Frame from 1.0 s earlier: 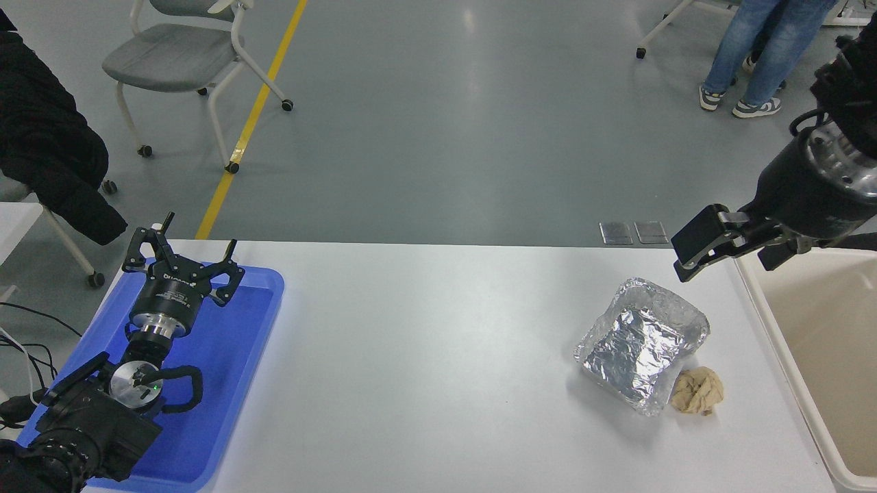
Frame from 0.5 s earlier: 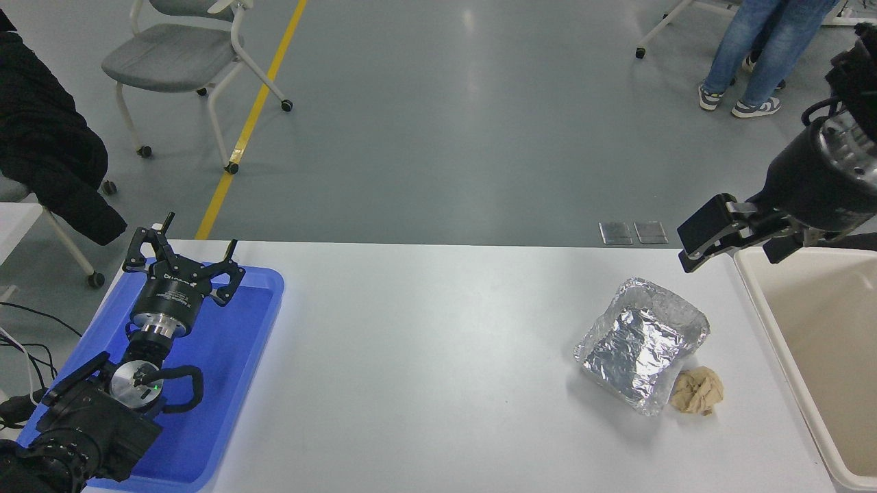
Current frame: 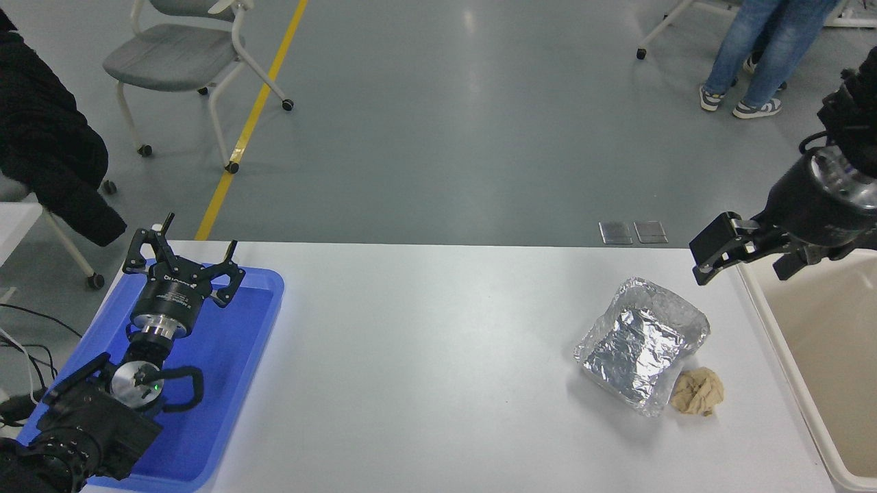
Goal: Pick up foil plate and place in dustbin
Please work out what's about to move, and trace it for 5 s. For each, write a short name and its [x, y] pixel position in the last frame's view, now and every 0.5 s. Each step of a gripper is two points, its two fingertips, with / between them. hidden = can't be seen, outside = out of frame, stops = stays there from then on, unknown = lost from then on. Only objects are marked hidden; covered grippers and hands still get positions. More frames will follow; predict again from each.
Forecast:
crumpled foil plate: [641, 345] [641, 345] [641, 345] [640, 345] [639, 346] [632, 364] [679, 309] [742, 241] [787, 210] [833, 219] [860, 260]
crumpled brown paper ball: [697, 392] [697, 392] [697, 392] [697, 392] [699, 392] [735, 397] stops
robot's right gripper: [704, 274]/[780, 270] [689, 302]/[754, 307] [669, 335]/[727, 345] [660, 350]/[703, 361] [680, 357]/[680, 357] [664, 345]/[664, 345] [705, 287]/[705, 287] [782, 194]/[782, 194] [824, 166]/[824, 166] outside outside

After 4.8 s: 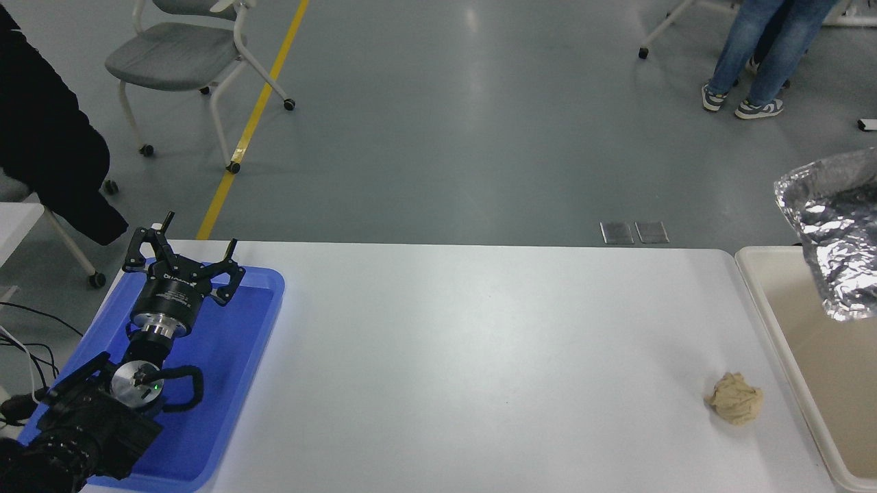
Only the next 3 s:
crumpled foil plate: [863, 234] [854, 304] [847, 336] hidden hidden hidden hidden
robot's right gripper: outside outside [873, 306]/outside [870, 288]/outside [787, 244]/[857, 250] [692, 262]/[755, 249] [598, 269]/[663, 263]

